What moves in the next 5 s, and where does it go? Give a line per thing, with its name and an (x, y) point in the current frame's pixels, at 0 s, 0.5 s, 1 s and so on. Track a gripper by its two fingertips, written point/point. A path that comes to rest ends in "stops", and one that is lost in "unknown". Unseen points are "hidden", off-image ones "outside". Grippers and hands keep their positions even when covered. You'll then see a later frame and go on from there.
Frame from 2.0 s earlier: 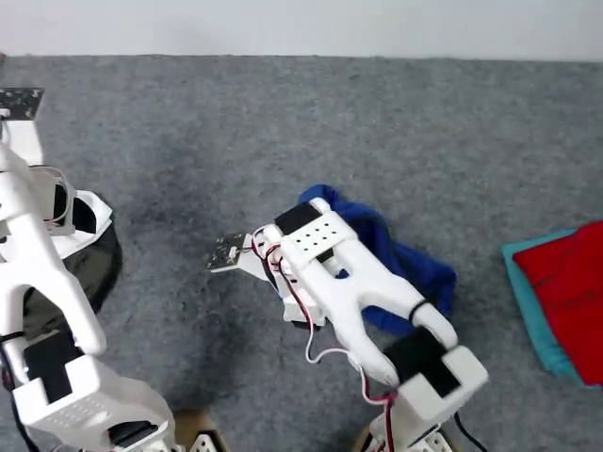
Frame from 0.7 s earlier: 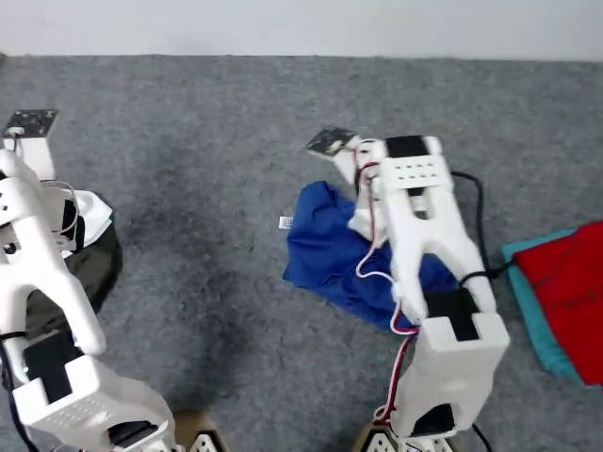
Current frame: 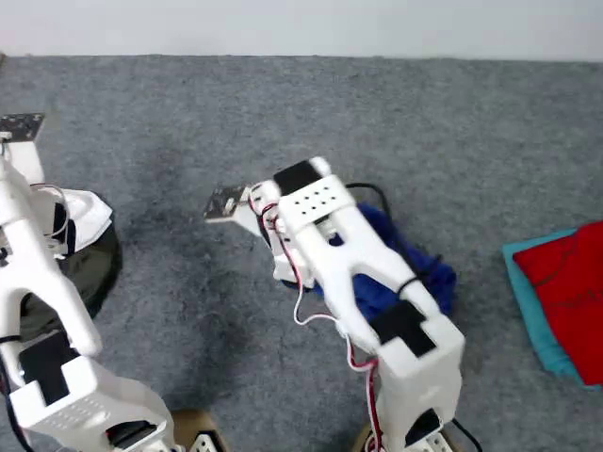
blue shirt: (371, 264) (371, 265) (370, 267) (367, 264) (366, 264) (367, 267) (366, 266) (373, 261) (399, 264) (400, 256) (403, 261)
left gripper: (57, 249)/(71, 252) (55, 250)/(68, 254) (55, 250)/(68, 254) (55, 250)/(68, 254) (56, 257)/(69, 262) (57, 262)/(70, 266) stops
right gripper: (300, 289)/(315, 261) (295, 287)/(301, 278) (312, 274)/(318, 266) (334, 256)/(342, 247) (326, 260)/(339, 239) (308, 271)/(319, 250) (316, 254)/(322, 247) (367, 228)/(373, 222) (429, 239)/(436, 234) (423, 211)/(431, 205) (351, 248)/(359, 241)

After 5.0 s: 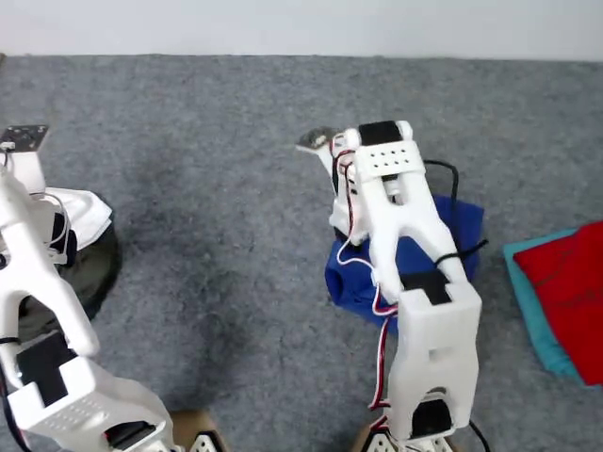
blue shirt: (403, 261) (392, 257) (387, 256) (386, 256) (386, 256) (387, 256) (426, 227) (480, 230) (558, 282) (589, 302) (588, 309)
right gripper: (351, 248)/(359, 241) (310, 275)/(319, 265) (340, 233)/(362, 225) (401, 269)/(433, 264) (405, 307)/(433, 301) (404, 294)/(414, 292) (445, 247)/(454, 246) (470, 218)/(479, 218) outside outside outside

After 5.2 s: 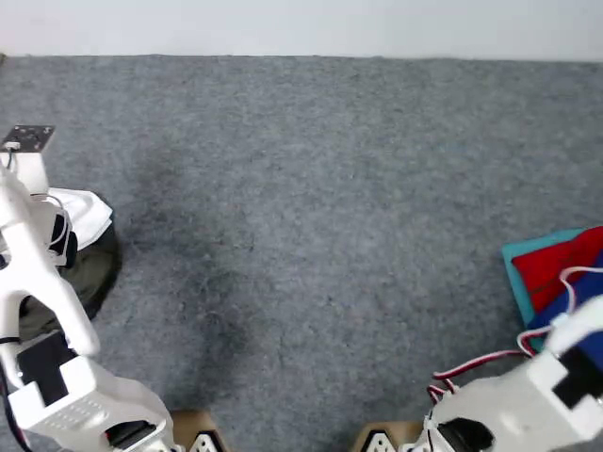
blue shirt: (588, 315) (587, 318) (587, 319) (586, 320) (588, 318) (587, 315) (587, 315) (589, 315) (591, 312) (586, 297) (573, 266)
right gripper: outside (579, 290)/(597, 301) (578, 292)/(596, 303) (578, 296)/(594, 305) (592, 277)/(601, 284) (584, 256)/(600, 266) (580, 265)/(597, 275) (592, 275)/(601, 281) (597, 288)/(601, 292) outside (562, 203)/(570, 205)

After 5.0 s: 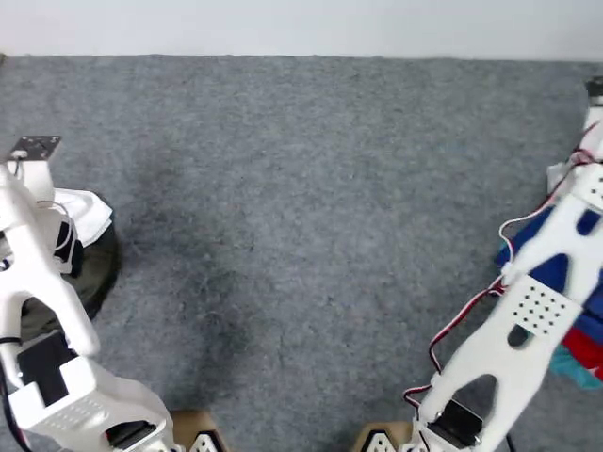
white printed T-shirt: (45, 228) (45, 228) (45, 228) (45, 228) (33, 188) (72, 187) (187, 244) (247, 307) stops
left gripper: (62, 271)/(75, 277) (58, 266)/(72, 270) (30, 248)/(55, 249) (2, 230)/(39, 227) (3, 180)/(22, 178) (36, 148)/(51, 148) (118, 141)/(151, 147) (123, 165)/(170, 172) (26, 264)/(62, 263) (0, 298)/(14, 300) outside
right gripper: (562, 203)/(570, 205) (589, 205)/(601, 213) (499, 210)/(519, 211) (410, 214)/(435, 209) (413, 212)/(438, 208) (424, 215)/(447, 212) (448, 225)/(468, 224) (429, 256)/(448, 249) (311, 322)/(328, 295) (291, 385)/(298, 356) (285, 369)/(289, 358)

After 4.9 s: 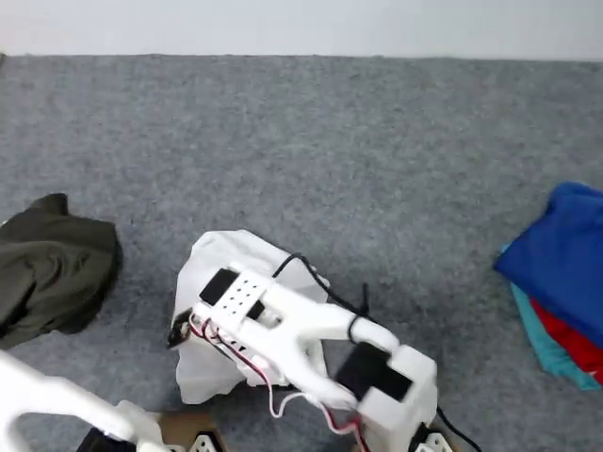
white printed T-shirt: (245, 311) (249, 306) (328, 240) (351, 237) (351, 237) (351, 238) (349, 240) (334, 253) (311, 271) (388, 188) (389, 191)
right gripper: (281, 382)/(285, 371) (300, 315)/(306, 308) (443, 137)/(451, 132) (448, 181)/(471, 168) (382, 241)/(399, 220) (334, 322)/(339, 294) (321, 304)/(324, 294) (299, 278)/(304, 269) (313, 180)/(325, 175) (427, 127)/(452, 115) (380, 172)/(398, 156)

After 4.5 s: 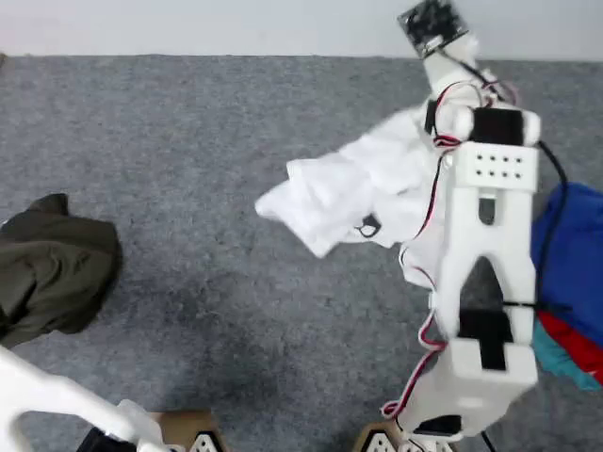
white printed T-shirt: (388, 188) (389, 191) (390, 195) (386, 197) (371, 211) (333, 266) (328, 273) (328, 273) (328, 273) (310, 269) (280, 264)
left gripper: outside outside (0, 326)/(19, 326) (0, 326)/(19, 326) (0, 326)/(19, 326) (3, 323)/(25, 323) (38, 313)/(73, 316) (157, 325)/(193, 341) (231, 328)/(248, 342) (188, 281)/(195, 285) (102, 228)/(118, 231)
right gripper: (427, 127)/(452, 115) (380, 172)/(398, 156) (333, 217)/(344, 198) (316, 219)/(323, 204) (312, 223)/(317, 214) (291, 319)/(299, 302) (317, 286)/(337, 258) (385, 257)/(411, 238) (433, 237)/(462, 224) (434, 237)/(462, 224) (423, 239)/(453, 226)

